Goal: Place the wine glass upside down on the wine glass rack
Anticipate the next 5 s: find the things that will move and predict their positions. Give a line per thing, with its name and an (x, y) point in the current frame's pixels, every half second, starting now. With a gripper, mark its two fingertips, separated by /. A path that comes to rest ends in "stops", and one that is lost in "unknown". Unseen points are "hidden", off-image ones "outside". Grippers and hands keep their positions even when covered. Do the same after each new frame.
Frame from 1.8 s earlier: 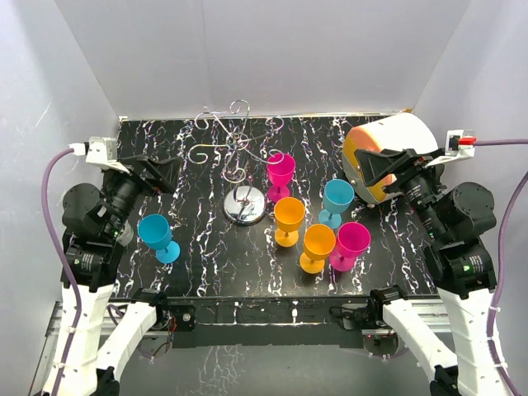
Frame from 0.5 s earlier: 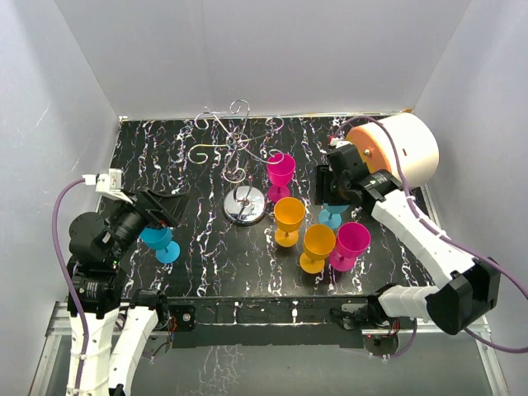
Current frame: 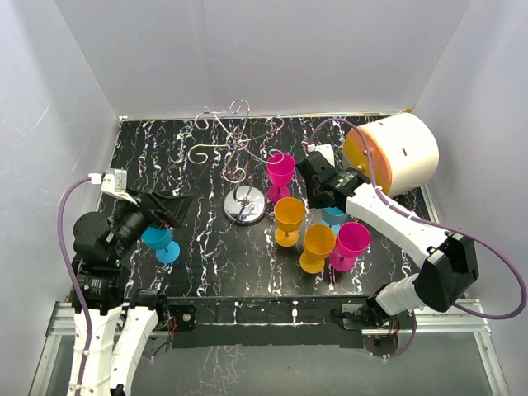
light blue wine glass: (335, 210) (335, 197) (342, 176) (352, 148) (348, 132) (336, 125) (325, 118) (311, 120) (299, 125) (280, 129) (250, 149)
robot's left gripper: (172, 191)/(195, 193) (176, 188)/(197, 194) (170, 171)/(190, 182) (193, 151)/(197, 155) (195, 135)/(188, 132) (261, 129)/(261, 121) (286, 114)/(286, 106) (288, 104)/(288, 98) (283, 97)/(282, 95) (276, 96)/(276, 95) (236, 105)/(237, 106)
robot's right gripper: (316, 201)/(326, 199) (322, 196)/(324, 196) (337, 171)/(339, 171) (355, 150)/(357, 150) (351, 130)/(352, 130) (335, 118)/(336, 118) (339, 125)/(340, 125) (330, 132)/(331, 131) (306, 149)/(306, 147) (305, 157)/(312, 148) (311, 167)/(326, 162)

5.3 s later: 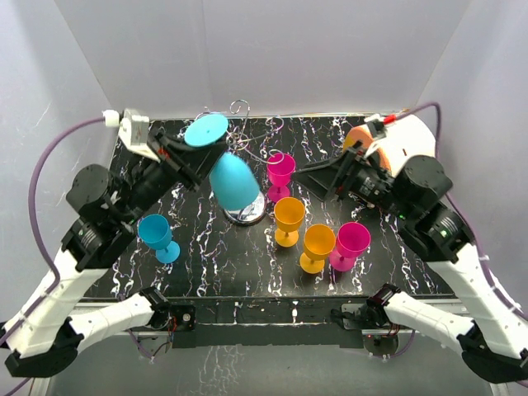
light blue wine glass: (228, 171) (203, 201) (203, 206) (203, 210) (204, 207) (207, 205) (210, 206) (210, 209) (207, 209) (209, 206) (211, 190)
robot's left gripper: (225, 139)/(227, 141) (207, 175)/(210, 177) (209, 185)/(211, 187) (210, 188)/(213, 190) (206, 186)/(218, 197) (184, 200)/(200, 204) (185, 195)/(193, 187) (195, 189)/(197, 187) (200, 186)/(201, 185) (206, 181)/(206, 181) (207, 164)/(208, 163)
robot's right gripper: (291, 173)/(303, 166) (248, 172)/(254, 172) (217, 179)/(223, 183) (214, 178)/(217, 181) (213, 177)/(214, 178) (218, 177)/(218, 178) (218, 182)/(219, 183) (218, 185)/(219, 186) (219, 187)/(220, 188) (239, 172)/(247, 179) (263, 173)/(271, 180)

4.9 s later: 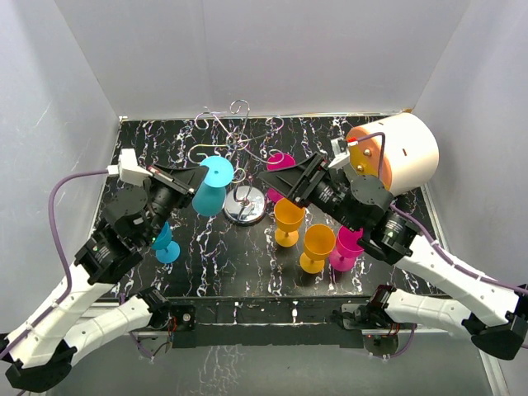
light blue wine glass: (210, 193) (214, 176) (209, 168) (193, 166) (193, 174) (197, 178) (207, 181) stops
robot's left gripper: (206, 166)/(207, 166) (212, 150)/(212, 149) (204, 140)/(205, 139) (186, 140)/(186, 140) (186, 149)/(186, 148) (196, 153)/(196, 152) (198, 163)/(200, 159) (195, 179)/(206, 164) (189, 193)/(210, 192) (195, 197)/(215, 207) (190, 198)/(209, 211)
robot's right gripper: (261, 173)/(269, 180) (264, 174)/(273, 181) (268, 175)/(276, 182) (269, 174)/(277, 182) (269, 178)/(279, 186) (268, 179)/(278, 188) (268, 179)/(278, 188) (287, 184)/(300, 192) (296, 210)/(318, 213) (299, 212)/(316, 213) (294, 217)/(302, 217)

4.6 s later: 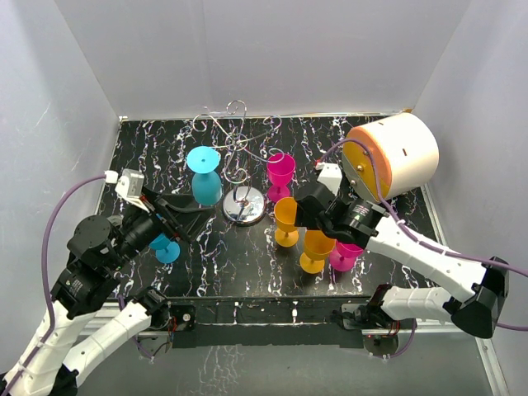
orange wine glass: (289, 220) (279, 217) (269, 215) (243, 206) (221, 155) (203, 129) (198, 128) (194, 127) (192, 130) (197, 148) (202, 166)
robot's left gripper: (196, 196)/(215, 208) (188, 197)/(207, 210) (159, 197)/(175, 196) (154, 191)/(160, 181) (156, 160)/(155, 150) (164, 149)/(157, 133) (171, 132)/(165, 115) (163, 115)/(161, 109) (167, 111)/(166, 110) (165, 116)/(165, 114) (196, 146)/(196, 146)
robot's right gripper: (298, 214)/(314, 215) (296, 216)/(299, 216) (286, 206)/(288, 206) (262, 195)/(263, 195) (248, 141)/(249, 141) (230, 122)/(231, 122) (222, 114)/(223, 114) (219, 118)/(220, 117) (221, 133)/(221, 132) (251, 150)/(256, 149) (270, 172)/(280, 172)

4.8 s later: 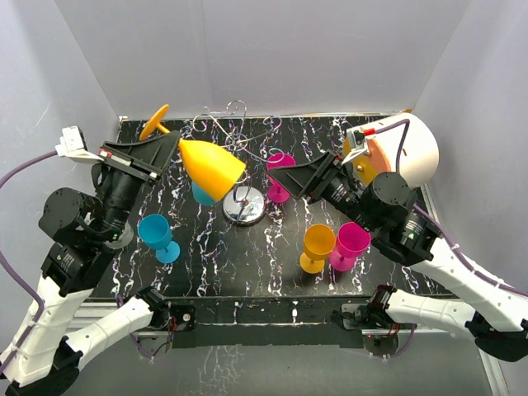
orange wine glass: (200, 160) (205, 179) (209, 198) (210, 212) (210, 215) (213, 207) (217, 207) (221, 210) (220, 213) (193, 219) (152, 207)
robot's left gripper: (181, 131)/(181, 130) (227, 181)/(228, 182) (224, 195)/(225, 197) (214, 192)/(215, 194) (219, 196)/(220, 198) (210, 192)/(222, 208) (210, 209)/(222, 217) (208, 198)/(213, 194) (213, 195)/(214, 194) (190, 200)/(191, 199) (145, 184)/(146, 184)
robot's right gripper: (271, 169)/(279, 169) (252, 178)/(263, 174) (238, 179)/(244, 181) (242, 176)/(248, 180) (221, 190)/(226, 192) (221, 192)/(221, 192) (224, 196)/(225, 197) (228, 197)/(228, 198) (227, 202)/(228, 203) (233, 196)/(238, 200) (246, 196)/(252, 193)

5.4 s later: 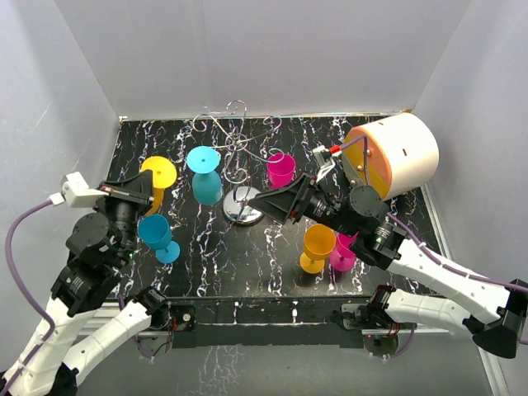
orange wine glass: (148, 192) (164, 166) (178, 151) (188, 148) (193, 144) (194, 138) (186, 136) (183, 138) (186, 146) (208, 145) (204, 148)
robot's left gripper: (149, 169)/(150, 168) (167, 139)/(168, 138) (182, 127)/(183, 127) (200, 128)/(200, 128) (201, 122)/(202, 121) (200, 114)/(200, 114) (190, 110)/(190, 110) (186, 114)/(187, 114) (191, 120)/(192, 120) (186, 132)/(190, 129) (168, 137)/(184, 128)
robot's right gripper: (250, 199)/(256, 195) (259, 200)/(263, 194) (258, 204)/(262, 199) (259, 204)/(263, 199) (259, 204)/(263, 198) (259, 204)/(263, 199) (259, 204)/(264, 200) (263, 203)/(268, 198) (264, 203)/(269, 198) (263, 202)/(269, 198) (264, 202)/(273, 200)

